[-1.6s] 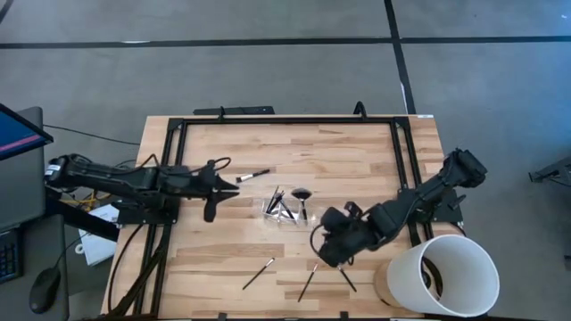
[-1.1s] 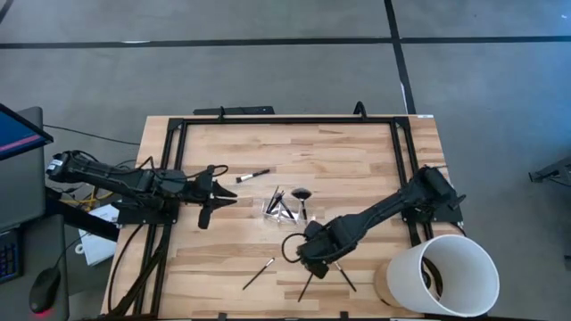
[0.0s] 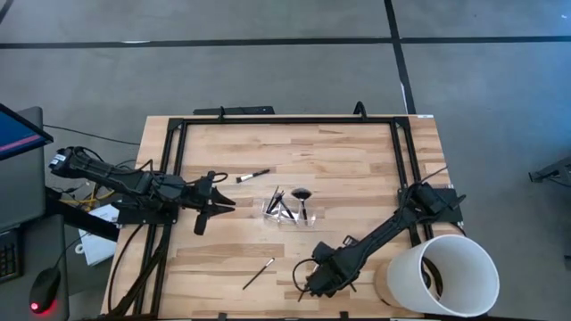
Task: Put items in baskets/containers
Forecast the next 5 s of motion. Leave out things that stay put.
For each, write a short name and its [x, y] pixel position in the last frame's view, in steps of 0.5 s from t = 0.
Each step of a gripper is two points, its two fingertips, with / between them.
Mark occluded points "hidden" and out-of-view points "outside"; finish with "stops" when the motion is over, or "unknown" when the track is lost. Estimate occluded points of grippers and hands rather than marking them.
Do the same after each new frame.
robot's left gripper: [236, 205]/[235, 209] [236, 206]/[235, 211] [233, 214]/[232, 219] [230, 218]/[230, 223] stops

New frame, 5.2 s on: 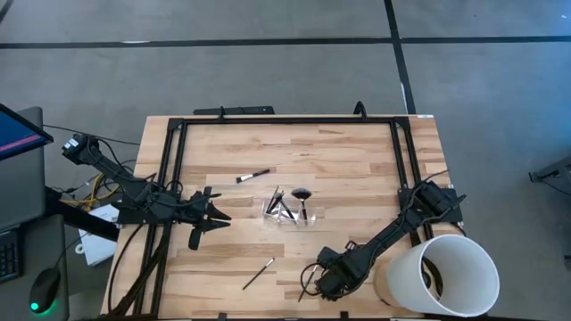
robot's right gripper: [336, 269]/[338, 266] [335, 260]/[335, 259] [296, 224]/[296, 224] [283, 201]/[283, 201] [283, 197]/[283, 197] [287, 200]/[287, 200] [291, 198]/[292, 198] [290, 199]/[291, 199] [286, 202]/[287, 201] [285, 205]/[287, 202] [292, 208]/[295, 205]

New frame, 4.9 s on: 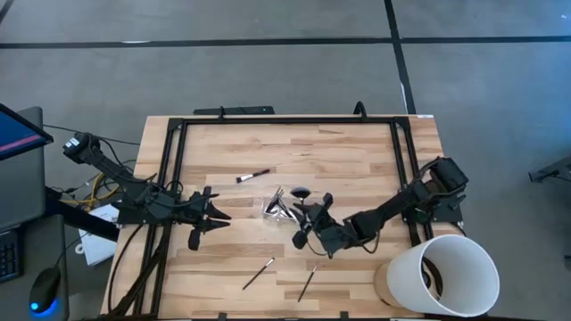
robot's left gripper: [231, 220]/[230, 224] [231, 219]/[231, 224] [234, 206]/[234, 210] [239, 187]/[240, 191] [241, 182]/[243, 187] [237, 182]/[240, 189] [238, 173]/[242, 179] [244, 173]/[247, 181] [241, 169]/[245, 177] [244, 174]/[246, 182] [241, 170]/[244, 178]
robot's right gripper: [289, 208]/[292, 205] [293, 211]/[296, 207] [287, 202]/[290, 199] [288, 198]/[290, 194] [289, 189]/[291, 185] [289, 202]/[291, 197] [290, 197]/[292, 193] [286, 175]/[288, 170] [288, 171]/[290, 166] [289, 175]/[291, 170] [288, 180]/[289, 175]

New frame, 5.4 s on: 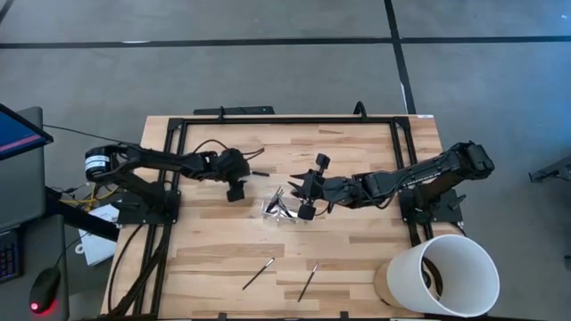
robot's left gripper: [245, 172]/[246, 181] [245, 166]/[246, 176] [243, 170]/[244, 179] [243, 171]/[243, 173] [241, 175]/[241, 176] [236, 184]/[236, 184] [236, 182]/[236, 183] [246, 168]/[246, 177] [250, 166]/[251, 174] [255, 164]/[256, 173] [253, 169]/[253, 177]
robot's right gripper: [288, 181]/[290, 177] [287, 183]/[289, 178] [287, 183]/[289, 178] [287, 184]/[289, 179] [288, 185]/[289, 180] [289, 190]/[290, 186] [286, 195]/[287, 191] [285, 197]/[286, 192] [285, 198]/[285, 194] [285, 202]/[286, 197] [286, 206]/[286, 202]

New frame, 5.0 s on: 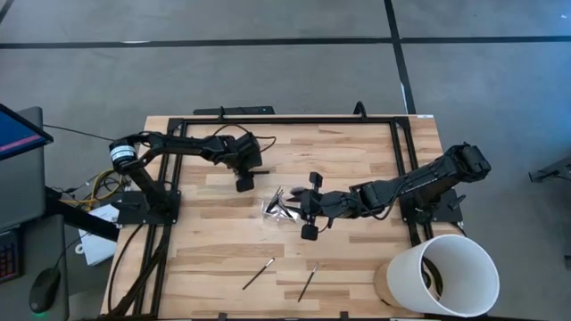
thick black and silver makeup brush: [252, 173] [252, 173] [251, 173] [247, 175] [243, 184] [240, 193] [240, 198] [241, 200] [241, 201] [243, 203] [251, 191]
robot's left gripper: [253, 169]/[253, 177] [248, 173]/[249, 180] [248, 172]/[248, 173] [240, 173]/[240, 175] [237, 184]/[237, 186] [237, 196]/[237, 198] [236, 200]/[236, 202] [238, 205]/[238, 206] [239, 204]/[239, 206] [239, 204]/[239, 207] [233, 187]/[231, 194]
robot's right gripper: [286, 206]/[286, 202] [286, 206]/[286, 202] [286, 207]/[287, 202] [288, 207]/[288, 202] [282, 203]/[283, 198] [251, 209]/[251, 203] [242, 208]/[240, 200] [242, 204]/[241, 198] [242, 203]/[241, 200] [241, 205]/[241, 204] [251, 192]/[251, 190]

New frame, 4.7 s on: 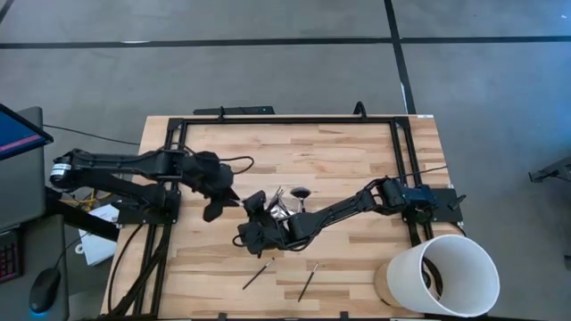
thick black and silver makeup brush: [244, 203] [256, 183] [262, 192] [268, 201] [261, 208] [261, 210] [262, 209] stops
robot's left gripper: [239, 200]/[239, 205] [230, 184]/[228, 192] [238, 194]/[236, 201] [243, 202]/[239, 214] [251, 203]/[248, 216] [252, 203]/[249, 215] [257, 205]/[255, 218] [268, 200]/[267, 212] [264, 196]/[264, 208] [264, 201]/[264, 205] [266, 201]/[266, 204]
robot's right gripper: [244, 203]/[244, 202] [260, 185]/[261, 183] [277, 192]/[279, 190] [268, 204]/[268, 202] [261, 212]/[261, 209] [262, 217]/[261, 215] [261, 210]/[261, 207] stops

